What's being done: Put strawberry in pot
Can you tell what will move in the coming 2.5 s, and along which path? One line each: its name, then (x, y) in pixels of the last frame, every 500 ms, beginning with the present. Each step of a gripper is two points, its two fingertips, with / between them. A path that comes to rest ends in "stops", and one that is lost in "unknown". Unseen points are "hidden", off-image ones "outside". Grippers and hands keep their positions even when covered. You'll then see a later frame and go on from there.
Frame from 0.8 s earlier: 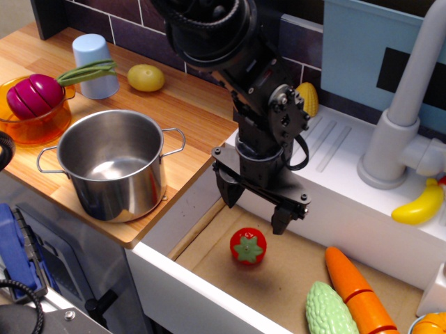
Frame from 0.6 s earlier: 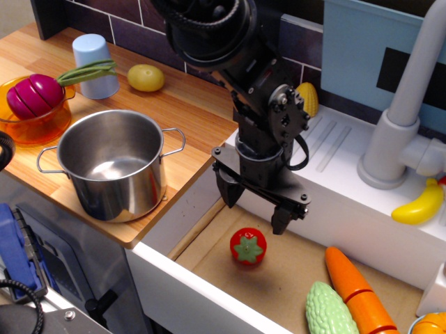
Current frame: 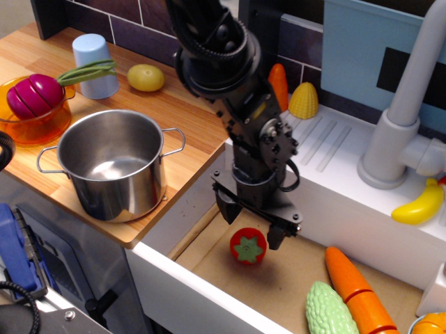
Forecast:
red toy strawberry: (248, 246) (249, 244) (252, 238) (247, 213) (214, 149) (157, 109)
black robot gripper: (229, 223)/(273, 249) (228, 234)/(269, 257) (234, 235)/(270, 253) (229, 211)/(268, 232) (193, 147)/(236, 171) (138, 106)/(180, 133)

